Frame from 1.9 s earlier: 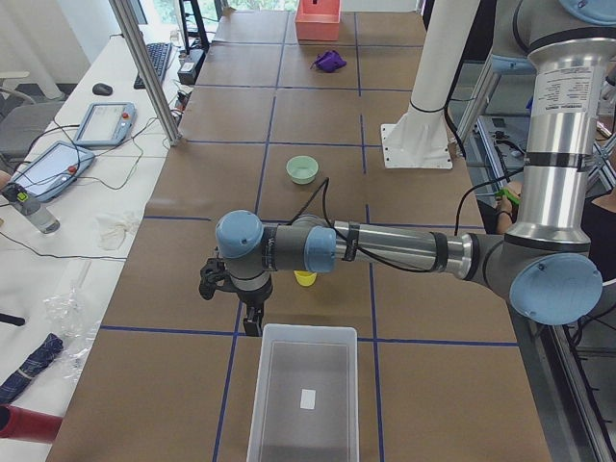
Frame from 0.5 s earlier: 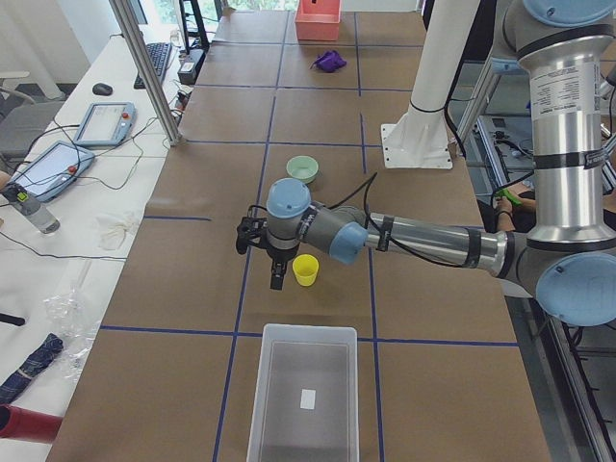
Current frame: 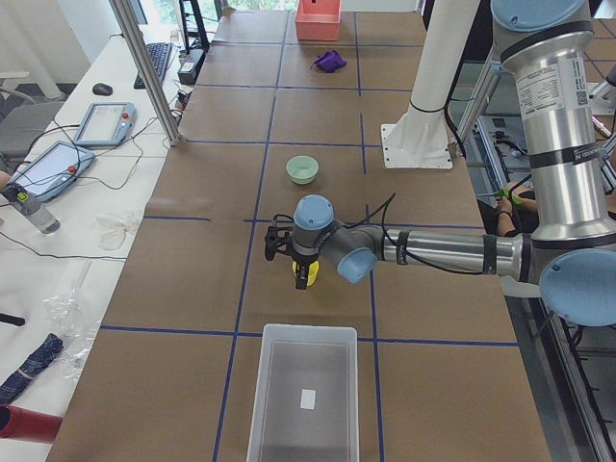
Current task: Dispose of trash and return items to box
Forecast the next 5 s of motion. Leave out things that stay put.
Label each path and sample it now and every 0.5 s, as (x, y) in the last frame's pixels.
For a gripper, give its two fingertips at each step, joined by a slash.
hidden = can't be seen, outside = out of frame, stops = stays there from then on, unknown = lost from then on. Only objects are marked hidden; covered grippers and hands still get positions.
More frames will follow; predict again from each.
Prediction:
yellow cup: (305, 270) (305, 270) (305, 269) (305, 264) (301, 260) (282, 257) (264, 255) (248, 255) (244, 270) (241, 287) (241, 309)
robot's left gripper: (298, 284)/(301, 256) (302, 288)/(304, 261) (301, 291)/(303, 266) (304, 285)/(304, 276) (303, 268)/(303, 267) (296, 246)/(296, 245) (261, 252)/(262, 251) (240, 273)/(240, 272) (234, 292)/(234, 291) (233, 298)/(233, 297) (231, 318)/(232, 317)
robot's right gripper: (313, 5)/outside (313, 5)/outside (313, 5)/outside (313, 5)/outside (312, 4)/outside (310, 4)/outside (308, 13)/(310, 10) (314, 35)/(314, 29) (324, 55)/(322, 48) (331, 63)/(327, 55) (331, 64)/(329, 59)

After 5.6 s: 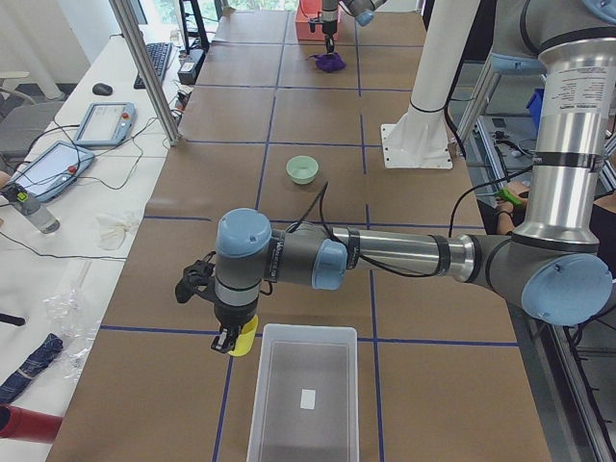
yellow cup: (241, 334) (260, 353) (279, 357) (298, 360) (308, 362) stops
purple cloth: (329, 62) (323, 57) (315, 44) (308, 29) (303, 19) (301, 13) (300, 7) (304, 4) (313, 5) (323, 6) (323, 17)
robot's left gripper: (230, 348)/(231, 347) (253, 369)/(254, 367) (286, 385)/(286, 384) (298, 381)/(299, 379) (305, 378)/(305, 376) (305, 373)/(306, 372) (298, 373)/(303, 363) (276, 363)/(295, 333) (252, 342)/(270, 312) (239, 301)/(252, 272) (252, 249)/(261, 223)
robot's right gripper: (329, 61)/(329, 60) (324, 47)/(324, 46) (318, 28)/(318, 27) (311, 10)/(311, 10) outside outside outside outside outside outside outside

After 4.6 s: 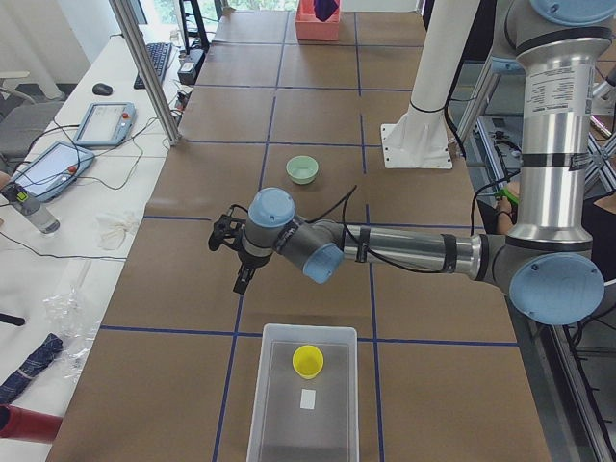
light green bowl: (302, 169) (302, 169) hidden hidden (302, 169) (302, 170) (303, 170) (295, 172) (284, 174) (273, 176) (259, 216)
robot's left gripper: (240, 284)/(252, 256) (259, 238)/(266, 213) (279, 213)/(282, 189) (290, 196)/(290, 175) (303, 189)/(301, 170) (309, 190)/(307, 173) (308, 191)/(307, 179) (307, 174)/(307, 174) (283, 171)/(283, 170) (272, 191)/(272, 190) (259, 219)/(259, 218)
robot's right gripper: outside outside (312, 5)/outside (305, 14)/(306, 8) (303, 16)/(304, 9) (303, 16)/(304, 10) (304, 16)/(305, 10) (304, 16)/(305, 10) (305, 15)/(306, 9) stops

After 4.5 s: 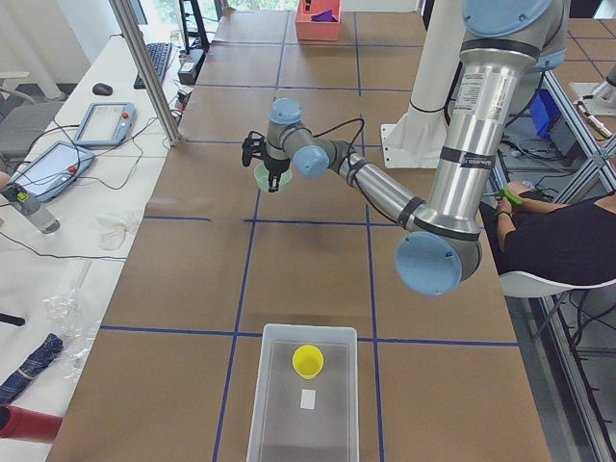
light green bowl: (272, 176) (258, 217) (245, 258) (243, 297) (264, 347) (289, 395) (300, 420) (301, 427) (301, 433) stops
robot's left gripper: (272, 191)/(272, 190) (258, 219)/(259, 218) (239, 270)/(239, 269) (234, 314)/(235, 313) (251, 370)/(252, 368) (285, 425)/(285, 424) (293, 443)/(294, 440) (270, 444)/(283, 406) (250, 383)/(259, 345) (252, 358)/(259, 321) (258, 347)/(263, 311)

